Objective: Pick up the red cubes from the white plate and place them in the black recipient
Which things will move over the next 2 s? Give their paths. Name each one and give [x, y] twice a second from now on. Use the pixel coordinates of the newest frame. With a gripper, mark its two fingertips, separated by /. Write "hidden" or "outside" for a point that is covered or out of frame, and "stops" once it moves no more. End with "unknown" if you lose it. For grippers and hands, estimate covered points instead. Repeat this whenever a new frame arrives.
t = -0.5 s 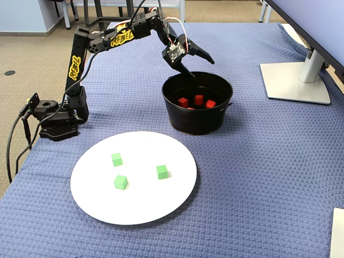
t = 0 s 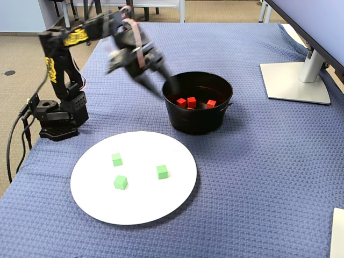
gripper: [166, 99]/[170, 97] [130, 128]/[130, 128] [123, 123]/[123, 123] [120, 121]/[120, 121] unknown

